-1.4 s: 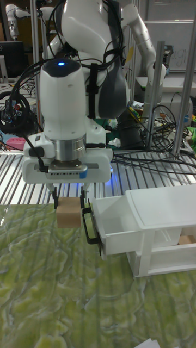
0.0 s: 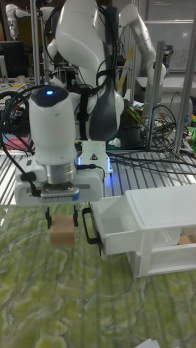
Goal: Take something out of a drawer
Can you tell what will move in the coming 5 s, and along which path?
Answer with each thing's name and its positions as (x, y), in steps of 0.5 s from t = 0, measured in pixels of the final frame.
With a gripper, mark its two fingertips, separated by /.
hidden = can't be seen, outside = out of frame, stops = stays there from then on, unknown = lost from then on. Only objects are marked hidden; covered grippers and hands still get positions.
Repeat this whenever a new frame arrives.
wooden cube: (62, 231) (62, 239) (62, 248) (62, 257) (62, 266) (61, 273) (57, 272) stops
robot gripper: (50, 228)/(76, 226) (49, 237)/(75, 235) (49, 246)/(75, 243) (48, 249)/(76, 247) (47, 253)/(76, 251) (46, 256)/(77, 254) (44, 256)/(78, 254) (43, 250)/(78, 248) (47, 239)/(82, 237) (55, 222)/(91, 220) (62, 209)/(98, 207)

